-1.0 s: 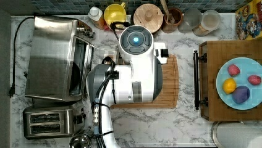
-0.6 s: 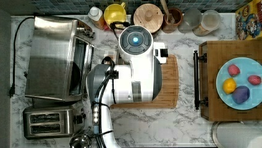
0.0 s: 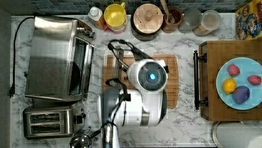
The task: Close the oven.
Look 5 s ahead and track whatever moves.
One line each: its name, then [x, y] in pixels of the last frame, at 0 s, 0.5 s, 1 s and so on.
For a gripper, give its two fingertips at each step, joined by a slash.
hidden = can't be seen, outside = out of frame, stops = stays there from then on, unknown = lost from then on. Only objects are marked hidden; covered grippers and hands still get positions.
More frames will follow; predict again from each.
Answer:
gripper: [135, 75]/[132, 72] [135, 85]/[131, 83] [130, 83]/[127, 82] [132, 84]/[130, 83] [129, 82]/[126, 81] [127, 78]/[125, 77] [126, 79]/[123, 78] [123, 78]/[120, 77] [122, 77]/[120, 77] [121, 77]/[119, 76] [117, 76]/[114, 75]

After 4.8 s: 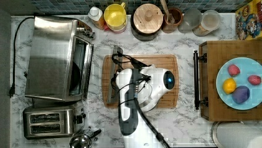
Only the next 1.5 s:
glass toaster oven door: [103, 73] [98, 72] [88, 70] [79, 69]
gripper: [119, 77]/[117, 76] [112, 73]/[109, 72] [100, 69]/[96, 69] [64, 69]/[61, 68]

